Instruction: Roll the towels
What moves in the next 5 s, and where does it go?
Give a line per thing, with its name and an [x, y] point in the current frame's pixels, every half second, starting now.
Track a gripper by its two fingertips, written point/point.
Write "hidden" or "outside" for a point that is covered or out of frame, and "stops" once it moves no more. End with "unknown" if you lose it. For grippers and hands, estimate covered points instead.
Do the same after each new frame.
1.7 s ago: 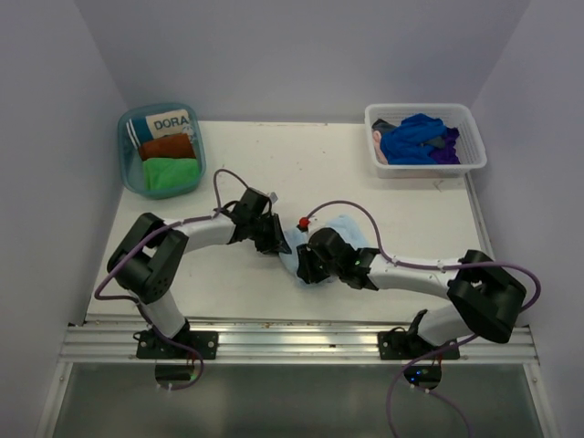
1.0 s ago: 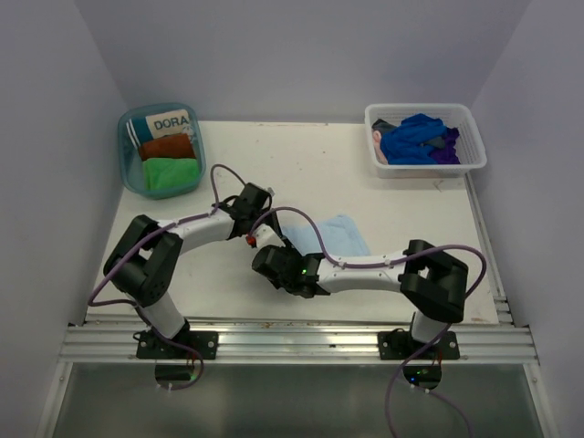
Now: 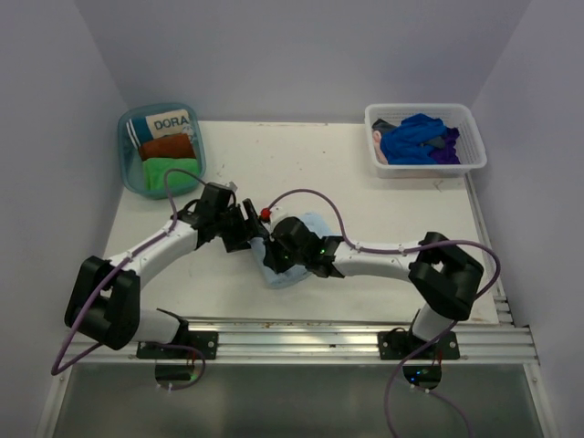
light blue towel: [295, 251] [296, 251] [298, 250] [302, 249] stops
robot's left gripper: [251, 245]/[269, 235] [250, 234]/[269, 225] [259, 233]/[276, 225] [272, 239]/[288, 233] [278, 238]/[293, 233] [279, 240]/[293, 235] [279, 240]/[293, 235] [279, 238]/[294, 234] [269, 232]/[287, 225] [254, 232]/[278, 223] [266, 246]/[286, 238]
robot's right gripper: [266, 262]/[266, 262] [271, 255]/[271, 255] [279, 256]/[279, 256] [282, 257]/[283, 257] [288, 252]/[294, 254] [268, 263]/[279, 255] [281, 270]/[292, 262] [286, 269]/[297, 261] [291, 265]/[292, 264] [295, 262]/[296, 262] [290, 266]/[291, 266]

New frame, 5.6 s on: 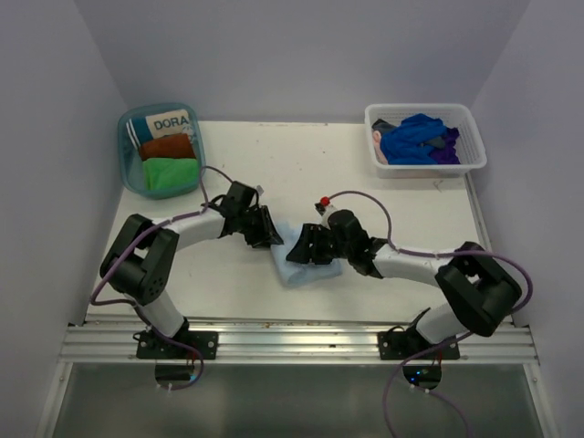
light blue towel: [305, 255] [302, 253] [299, 252] [287, 247] stops
robot's left gripper: [276, 245]/[282, 243] [271, 243]/[277, 241] [269, 245]/[277, 240] [245, 234]/[262, 221] [245, 237]/[262, 224] [251, 245]/[272, 230] [268, 246]/[275, 242] stops
robot's right gripper: [287, 258]/[300, 258] [273, 272]/[290, 259] [282, 265]/[284, 263] [266, 261]/[268, 259] [280, 253]/[282, 253] [278, 258]/[279, 259] [278, 252]/[295, 253] [301, 255]/[315, 254] [306, 251]/[306, 251] [303, 243]/[311, 241] [270, 255]/[289, 242]

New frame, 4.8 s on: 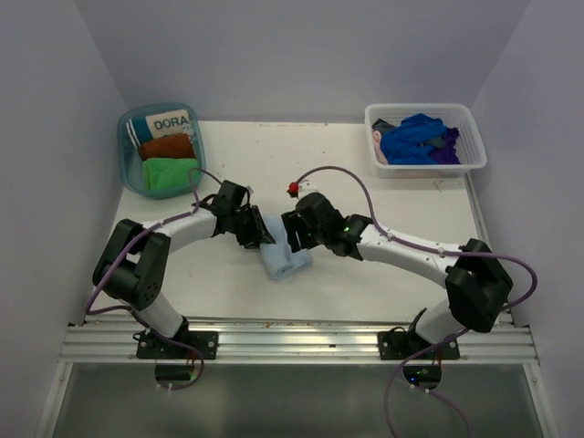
robot's left gripper: [269, 246]/[274, 243] [268, 247]/[273, 244] [264, 249]/[276, 242] [260, 246]/[281, 234] [266, 245]/[286, 232] [269, 246]/[284, 238] [267, 247]/[279, 240] [264, 248]/[276, 240] [260, 250]/[278, 239] [257, 246]/[280, 231] [260, 246]/[282, 232]
robot's right gripper: [289, 241]/[307, 232] [260, 266]/[279, 250] [274, 257]/[276, 255] [285, 250]/[288, 249] [284, 251]/[286, 251] [277, 254]/[278, 254] [276, 242]/[294, 237] [258, 269]/[277, 251] [270, 262]/[276, 256] [280, 253]/[286, 250] [277, 255]/[282, 254]

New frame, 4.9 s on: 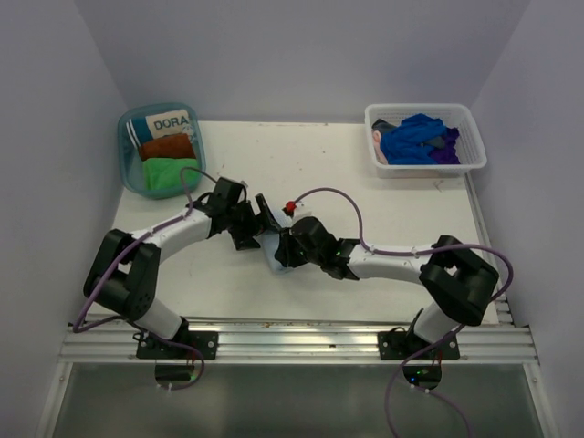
light blue towel: [278, 241] [278, 241] [277, 241] [274, 234] [265, 209] [200, 131] [172, 121] [162, 116] [161, 128] [161, 133] [161, 138]
robot's left gripper: [260, 245]/[282, 231] [262, 246]/[282, 233] [265, 245]/[282, 235] [271, 242]/[279, 237] [261, 213]/[268, 208] [184, 130]/[189, 123] [168, 124]/[169, 116] [160, 117]/[159, 110] [162, 133]/[161, 125] [166, 144]/[161, 124] [170, 149]/[163, 123]
robot's right gripper: [276, 255]/[282, 254] [277, 253]/[282, 253] [277, 253]/[280, 253] [274, 254]/[289, 255] [308, 228]/[331, 225] [315, 236]/[339, 233] [312, 247]/[336, 244] [301, 243]/[324, 239] stops

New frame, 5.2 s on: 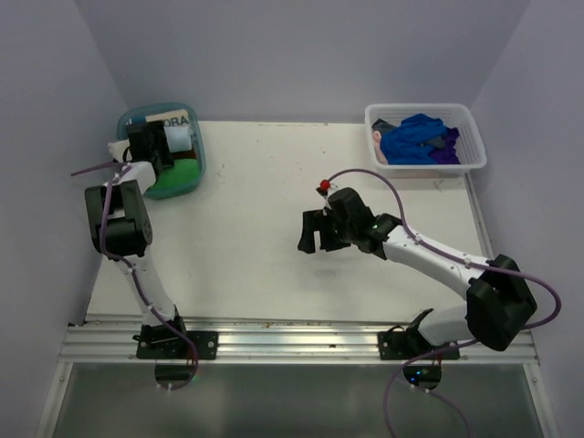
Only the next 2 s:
robot's left gripper: [170, 150]/[163, 123] [171, 153]/[164, 126] [172, 158]/[164, 130] [167, 151]/[170, 122] [228, 148]/[257, 138]
robot's right gripper: [300, 247]/[322, 242] [302, 249]/[324, 244] [302, 249]/[324, 245] [306, 247]/[329, 242] [338, 209]/[370, 206]

